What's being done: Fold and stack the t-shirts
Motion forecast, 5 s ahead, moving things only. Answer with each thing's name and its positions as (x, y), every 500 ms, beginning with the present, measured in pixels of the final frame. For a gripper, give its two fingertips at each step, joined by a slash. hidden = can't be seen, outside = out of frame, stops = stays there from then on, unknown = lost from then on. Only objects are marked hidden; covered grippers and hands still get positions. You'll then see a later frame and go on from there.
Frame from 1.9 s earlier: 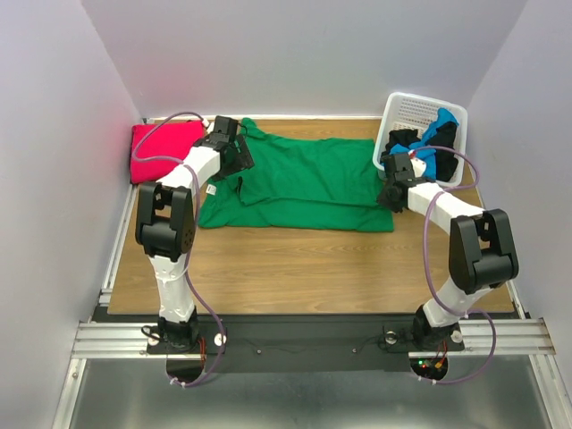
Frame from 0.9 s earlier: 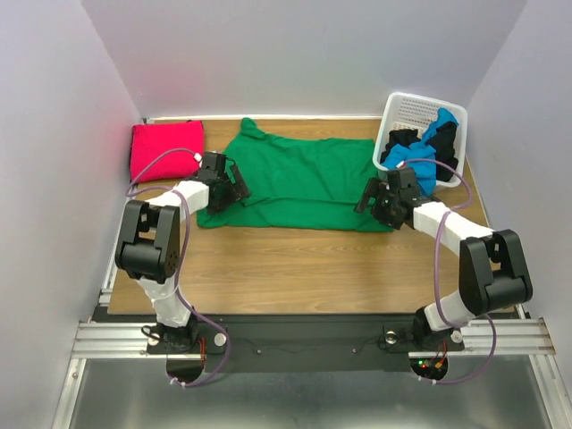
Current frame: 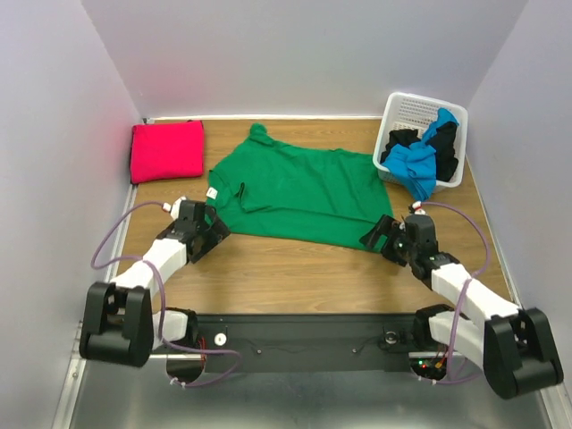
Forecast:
green t-shirt: (299, 192) (298, 193) (292, 198) (286, 202) stops
left gripper: (228, 233)/(200, 256) (216, 217)/(194, 241) (206, 227)/(190, 249) (201, 233)/(188, 255) (219, 211)/(193, 243) (243, 201)/(216, 228) (249, 190)/(223, 218) (256, 168)/(228, 191) (249, 168)/(222, 186) (245, 191)/(220, 212) (240, 184)/(216, 205)

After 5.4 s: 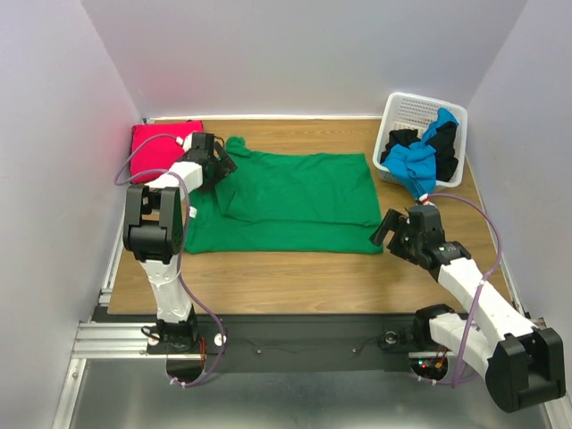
green t-shirt: (282, 202) (282, 202) (282, 202) (284, 211) (287, 227) (288, 233) stops
left gripper: (235, 168)/(211, 188) (237, 180)/(209, 202) (242, 202)/(212, 224) (244, 216)/(213, 240) (237, 238)/(208, 265) (231, 204)/(203, 231) (238, 165)/(208, 188) (238, 166)/(223, 177) (237, 169)/(228, 176) (236, 172)/(228, 178) (235, 174)/(229, 180)
right gripper: (372, 241)/(398, 256) (357, 236)/(384, 247) (333, 231)/(361, 238) (329, 244)/(358, 251) (341, 261)/(371, 271) (341, 237)/(369, 247) (332, 198)/(357, 206) (328, 191)/(353, 197) (330, 187)/(350, 192) (333, 182)/(346, 186) (336, 176)/(343, 180)

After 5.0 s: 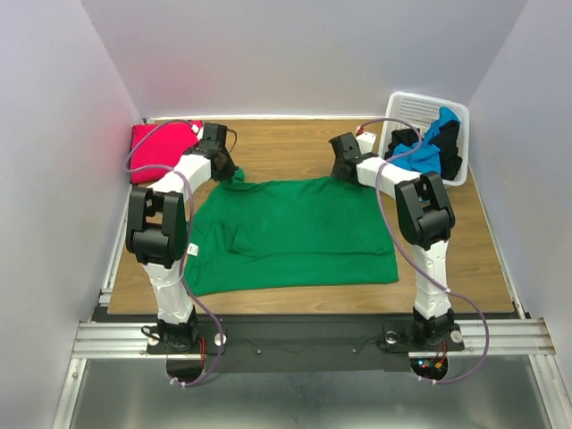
green t-shirt: (288, 234) (288, 237) (288, 243) (288, 248) (288, 250) (288, 251) (288, 251) (288, 251) (287, 254) stops
left gripper: (235, 174)/(229, 180) (232, 183)/(226, 188) (228, 203)/(222, 209) (225, 225)/(219, 231) (228, 241)/(217, 251) (231, 237)/(210, 257) (232, 217)/(206, 242) (228, 223)/(212, 239) (220, 241)/(213, 250) (221, 238)/(206, 256) (250, 219)/(220, 245)
right gripper: (336, 176)/(342, 180) (346, 183)/(351, 186) (351, 198)/(356, 201) (353, 211)/(359, 215) (354, 223)/(362, 228) (353, 228)/(369, 236) (350, 224)/(374, 233) (348, 226)/(372, 234) stops

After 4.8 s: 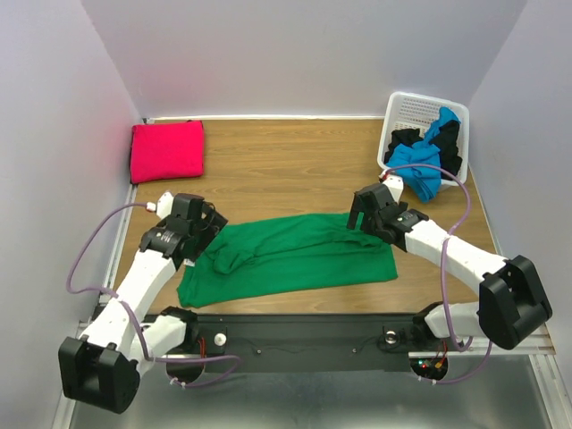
green t-shirt: (287, 256) (287, 256) (287, 256) (287, 256) (288, 248) (290, 235) (291, 223) stops
left gripper: (226, 222)/(200, 250) (264, 225)/(229, 251) (244, 242)/(210, 272) (241, 234)/(209, 266) (252, 207)/(220, 234) (281, 173)/(252, 194) (318, 146)/(293, 161) (298, 137)/(271, 156) (253, 162)/(222, 187) (254, 266)/(219, 286) (261, 290)/(236, 299)
right gripper: (349, 228)/(373, 235) (345, 231)/(368, 237) (342, 232)/(366, 238) (337, 230)/(362, 235) (336, 237)/(361, 242) (318, 265)/(344, 271) (284, 293)/(313, 298) (291, 305)/(320, 304) (302, 302)/(329, 303) (315, 307)/(339, 310) (316, 305)/(336, 309)

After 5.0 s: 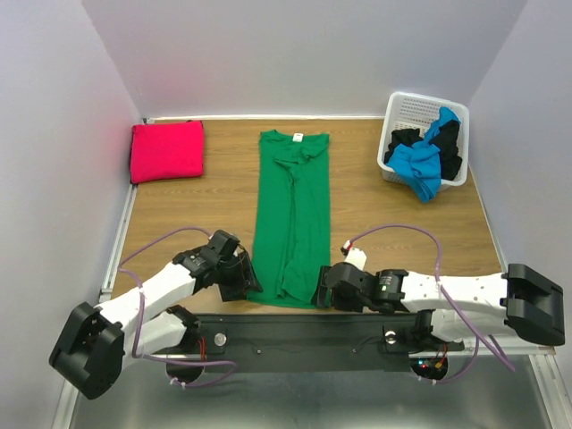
green t-shirt: (291, 223) (291, 223) (292, 219) (293, 201) (294, 190) (294, 187) stops
left gripper: (261, 290)/(236, 299) (256, 296)/(249, 298) (259, 288)/(253, 290) (269, 238)/(263, 241) (269, 194)/(264, 199) (271, 184)/(265, 187) (272, 179)/(263, 184) (278, 176)/(245, 191) (262, 207)/(227, 224) (253, 222)/(222, 239) (259, 222)/(229, 237)
right gripper: (316, 305)/(336, 309) (321, 303)/(327, 308) (322, 296)/(327, 300) (318, 253)/(324, 259) (321, 209)/(326, 213) (318, 195)/(324, 199) (317, 190)/(324, 193) (306, 192)/(323, 196) (291, 200)/(316, 201) (282, 193)/(306, 193) (295, 192)/(317, 194)

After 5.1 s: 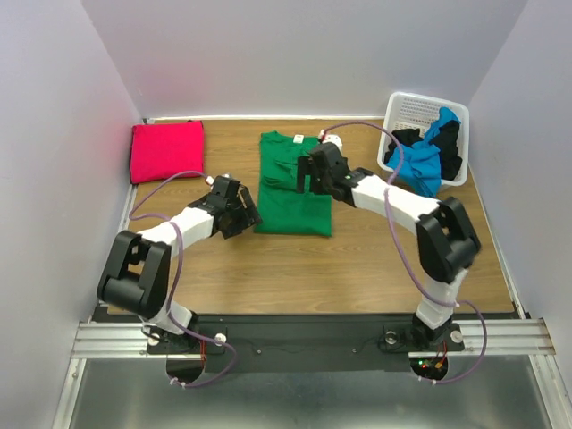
green t-shirt: (294, 185) (294, 185) (294, 185) (293, 190) (292, 205) (290, 213) (287, 205) (288, 201) stops
left gripper: (260, 222)/(231, 236) (261, 223)/(244, 232) (261, 224)/(255, 229) (260, 231)/(254, 235) (259, 243)/(254, 247) (256, 233)/(252, 237) (248, 203)/(244, 207) (254, 184)/(249, 188) (256, 181)/(251, 184) (258, 175)/(240, 186) (260, 167)/(227, 187)
right gripper: (299, 192)/(321, 194) (314, 212)/(333, 216) (325, 229)/(340, 234) (329, 237)/(336, 241) (334, 245)/(339, 248) (333, 231)/(337, 235) (326, 203)/(331, 207) (328, 187)/(333, 191) (326, 182)/(331, 186) (320, 178)/(335, 183) (315, 174)/(342, 181)

